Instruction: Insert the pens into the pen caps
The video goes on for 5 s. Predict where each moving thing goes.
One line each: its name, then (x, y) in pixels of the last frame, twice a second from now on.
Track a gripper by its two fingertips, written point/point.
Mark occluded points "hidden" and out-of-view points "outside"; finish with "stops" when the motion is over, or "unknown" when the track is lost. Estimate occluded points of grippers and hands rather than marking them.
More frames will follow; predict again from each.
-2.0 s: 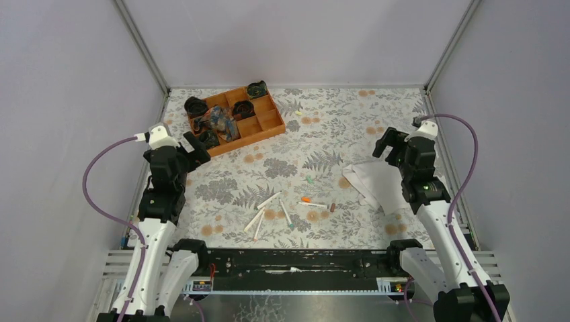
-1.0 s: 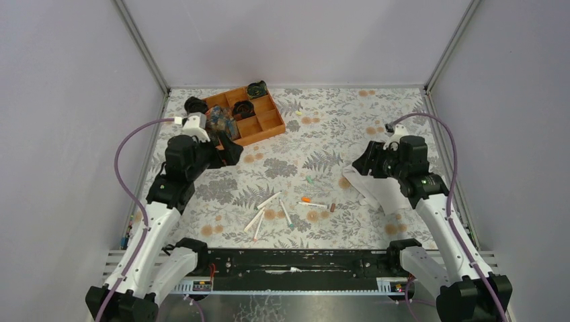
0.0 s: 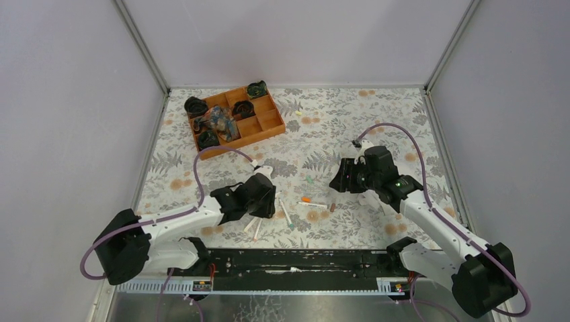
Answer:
white pen with green tip: (268, 200) (268, 200) (268, 200) (268, 200) hidden (285, 183) (293, 193) (295, 193) (293, 188) (271, 154) (256, 148)
robot's left gripper: (266, 209)/(274, 210) (263, 201)/(270, 203) (262, 199)/(270, 201) (267, 197)/(271, 198) (269, 193)/(270, 193) (288, 181)/(289, 182) (296, 190)/(297, 190) (298, 190)/(299, 191) (301, 195)/(302, 196) (280, 160)/(281, 160) (260, 150)/(262, 150)
robot's right gripper: (330, 184)/(341, 184) (330, 184)/(341, 183) (330, 184)/(341, 183) (330, 183)/(341, 182) (329, 182)/(341, 182) (312, 173)/(323, 175) (301, 176)/(308, 177) (302, 176)/(302, 176) (300, 175)/(300, 175) (308, 172)/(322, 170) (312, 181)/(322, 179)

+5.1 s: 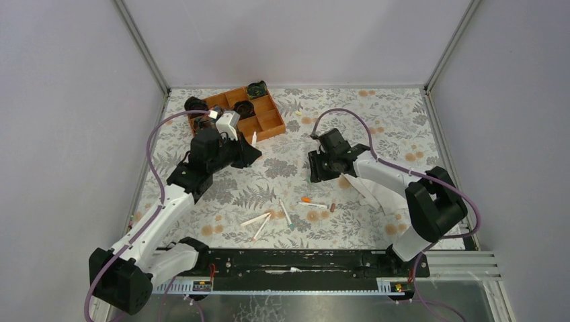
white pen with green tip: (253, 147) (253, 147) (253, 147) (255, 155) (276, 193) (285, 194) (285, 194) (285, 192) (285, 191) (285, 188) (284, 186)
robot's left gripper: (259, 151)/(260, 151) (258, 151)/(260, 151) (258, 151)/(259, 151) (259, 157)/(261, 157) (282, 196)/(283, 196) (294, 199)/(295, 199) (294, 199)/(295, 199) (293, 196)/(294, 196) (293, 195)/(294, 195) (292, 190)/(293, 190) (291, 188)/(292, 188)
robot's right gripper: (312, 180)/(320, 178) (307, 181)/(314, 178) (309, 181)/(314, 179) (310, 179)/(311, 179) (305, 174)/(305, 174) (293, 172)/(293, 172) (288, 168)/(288, 168) stops

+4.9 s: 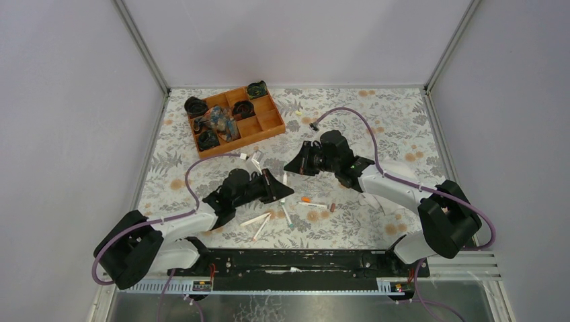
green pen cap: hidden (283, 165) (283, 165) (283, 165) (282, 170) (284, 172) (285, 173) (286, 173) stops

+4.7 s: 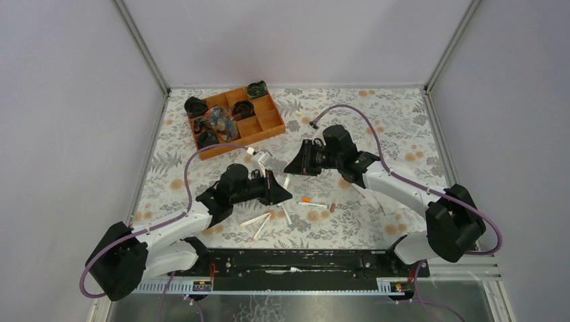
white pen with green tip: (285, 189) (284, 192) (284, 194) (284, 196) (284, 198) (284, 201) (284, 205) (284, 208) hidden hidden (246, 179)
green pen cap: (289, 174) (289, 177) (289, 179) (289, 180) (290, 183) (290, 186) (289, 190) (288, 193) hidden hidden hidden
robot's left gripper: (291, 193)/(292, 193) (291, 194)/(292, 195) (292, 195)/(292, 196) (293, 197)/(293, 197) (292, 198)/(293, 199) (291, 203)/(292, 203) (290, 208)/(291, 208) (292, 211)/(293, 212) (291, 211)/(292, 211) (269, 185)/(270, 185) (249, 179)/(251, 179)
robot's right gripper: (285, 171)/(287, 171) (286, 173)/(287, 174) (285, 174)/(287, 174) (285, 175)/(287, 176) (287, 178)/(288, 178) (287, 182)/(289, 182) (286, 187)/(287, 187) (284, 191)/(286, 190) (283, 190)/(285, 189) (285, 168)/(304, 158) (299, 153)/(318, 147)

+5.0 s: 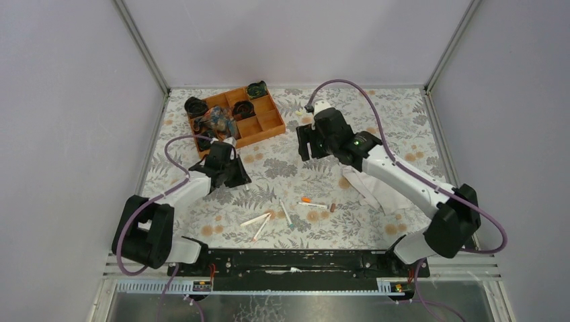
yellow pen cap: (298, 113) (298, 113) (298, 113) hidden hidden hidden hidden (300, 132) (307, 153) (312, 167) (312, 167)
robot's left gripper: (249, 180)/(250, 179) (243, 184)/(250, 181) (227, 161)/(247, 154) (213, 156)/(235, 150) (210, 155)/(233, 150) (209, 157)/(233, 152) (209, 162)/(232, 157) (208, 163)/(231, 158) stops
robot's right gripper: (300, 151)/(318, 145) (300, 142)/(316, 138) (302, 121)/(314, 121) (294, 114)/(305, 115) (290, 106)/(300, 106) (287, 107)/(297, 108) (289, 115)/(298, 115) (291, 129)/(299, 129) (299, 151)/(305, 152) (307, 163)/(314, 162) (314, 168)/(324, 169)

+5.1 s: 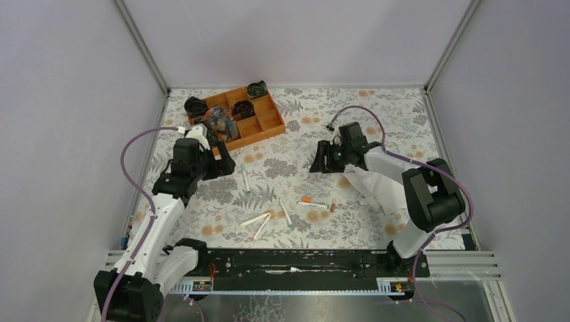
robot's left gripper: (211, 167)/(234, 162) (211, 166)/(234, 161) (211, 166)/(234, 161) (211, 166)/(234, 161) (211, 166)/(234, 161) (210, 165)/(234, 161) (211, 165)/(234, 160) (240, 187)/(259, 186) (258, 220)/(268, 221) (253, 221)/(261, 221) (251, 218)/(259, 219)
robot's right gripper: (310, 170)/(322, 171) (306, 173)/(316, 174) (305, 168)/(315, 168) (305, 159)/(313, 160) (307, 162)/(314, 161) (308, 164)/(314, 162) (309, 163)/(312, 163) (318, 175)/(320, 175) (321, 176)/(323, 175) (320, 184)/(322, 183) (316, 184)/(318, 183)

